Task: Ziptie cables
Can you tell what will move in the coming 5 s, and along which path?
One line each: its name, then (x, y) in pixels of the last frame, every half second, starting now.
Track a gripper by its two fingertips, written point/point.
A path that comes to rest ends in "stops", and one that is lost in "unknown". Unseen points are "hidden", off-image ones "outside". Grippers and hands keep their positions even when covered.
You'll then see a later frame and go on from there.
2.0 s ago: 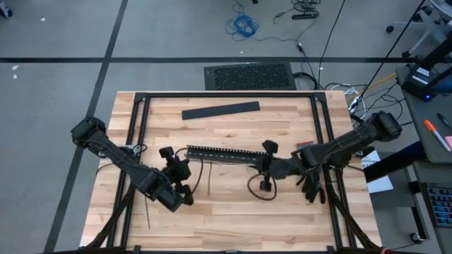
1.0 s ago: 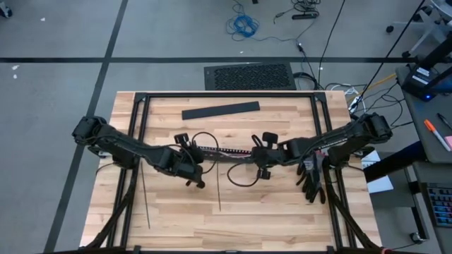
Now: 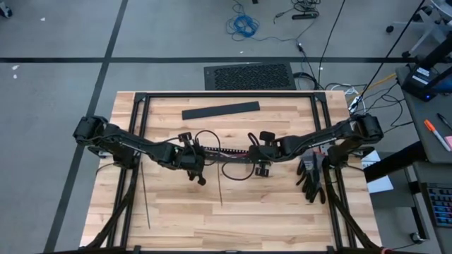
black slotted cable duct: (230, 155) (231, 155) (233, 154) (235, 154) (237, 156) stops
black zip tie: (219, 176) (222, 164) (223, 157) (224, 153) stops
red and white wire bundle: (234, 155) (235, 156) (237, 156) (238, 156) (241, 157) stops
robot's left gripper: (199, 149)/(199, 149) (199, 153)/(199, 154) (196, 153)/(198, 160) (197, 152)/(199, 159) (200, 141)/(203, 148) stops
robot's right gripper: (255, 154)/(255, 154) (255, 156)/(255, 155) (255, 159)/(256, 152) (260, 160)/(261, 154) (262, 146)/(263, 143) (269, 144)/(269, 143) (264, 140)/(265, 139) (271, 150)/(270, 150) (270, 157)/(270, 156) (259, 147)/(259, 146) (264, 148)/(264, 148)

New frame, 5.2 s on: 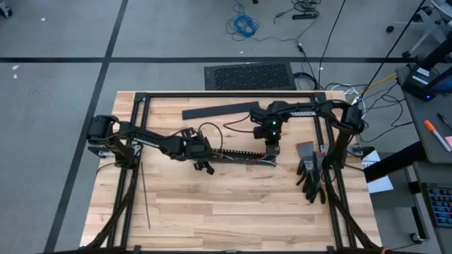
robot's left gripper: (200, 143)/(202, 150) (200, 143)/(203, 150) (200, 143)/(203, 150) (200, 143)/(203, 150) (200, 146)/(203, 152) (207, 158)/(209, 165) (226, 170)/(227, 178) (221, 162)/(223, 169) (227, 165)/(228, 173) (226, 161)/(228, 166) (228, 165)/(228, 166)
robot's right gripper: (269, 150)/(269, 149) (277, 156)/(277, 155) (280, 159)/(280, 159) (266, 147)/(266, 146) (233, 159)/(233, 159) (238, 165)/(238, 165) (238, 174)/(240, 170) (247, 174)/(248, 169) (236, 165)/(237, 161) (235, 164)/(236, 159) (227, 166)/(228, 161)

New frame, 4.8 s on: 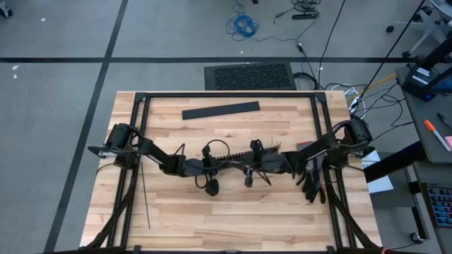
black slotted cable duct: (244, 159) (243, 159) (242, 157) (242, 155) (241, 153) (241, 150) (242, 153) stops
black zip tie: (231, 163) (230, 162) (230, 161) (229, 161) (229, 159) (229, 158) (229, 159) (228, 158) (225, 156) (222, 154) (221, 154)
red and white wire bundle: (246, 159) (245, 159) (245, 157) (244, 155) (243, 153) (243, 150) (244, 153) stops
robot's right gripper: (231, 164)/(232, 159) (226, 164)/(227, 160) (228, 163)/(228, 163) (230, 162)/(230, 162) (233, 165)/(233, 165) (230, 162)/(230, 162) (226, 164)/(226, 164) (227, 165)/(227, 165) (228, 166)/(228, 166) (228, 165)/(228, 165) (230, 171)/(230, 171)

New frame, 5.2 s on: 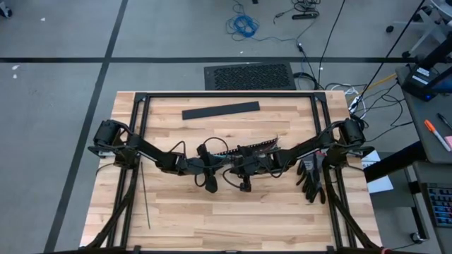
robot's left gripper: (222, 161)/(224, 166) (224, 160)/(225, 166) (224, 159)/(225, 165) (222, 153)/(224, 159) (214, 146)/(217, 152) (215, 149)/(218, 154) (215, 154)/(218, 159) (216, 156)/(219, 161) (221, 159)/(223, 165) stops
robot's right gripper: (230, 172)/(230, 172) (226, 163)/(226, 163) (229, 170)/(229, 170) stops

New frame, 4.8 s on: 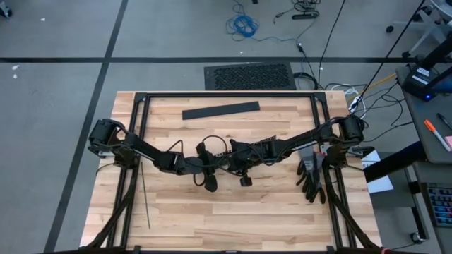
robot's left gripper: (222, 159)/(224, 164) (224, 162)/(225, 168) stops

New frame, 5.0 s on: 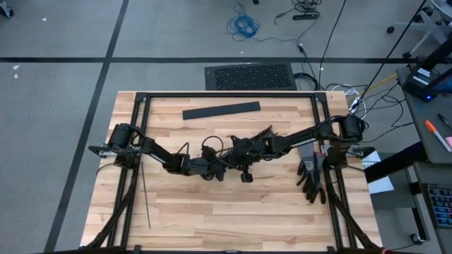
black slotted cable duct: (244, 150) (244, 150) (244, 150) (244, 150) (244, 150) (246, 154) (251, 166) stops
red and white wire bundle: (246, 147) (246, 148) (246, 148) (246, 148) hidden hidden (253, 169) hidden hidden hidden hidden
robot's left gripper: (226, 165)/(226, 165) (226, 164)/(226, 164) (227, 164)/(227, 164) (228, 164)/(228, 164) (228, 164)/(228, 164) (228, 167)/(229, 168) (229, 178)/(229, 178) (231, 177)/(231, 178) (229, 174)/(229, 174) stops
robot's right gripper: (228, 168)/(228, 168) (229, 169)/(229, 169) (233, 169)/(233, 169) (233, 170)/(233, 170) (229, 171)/(229, 170) (232, 170)/(230, 162) (239, 165)/(238, 161) (237, 175)/(236, 173) (233, 175)/(233, 173) (233, 174)/(232, 172) (233, 170)/(232, 168)

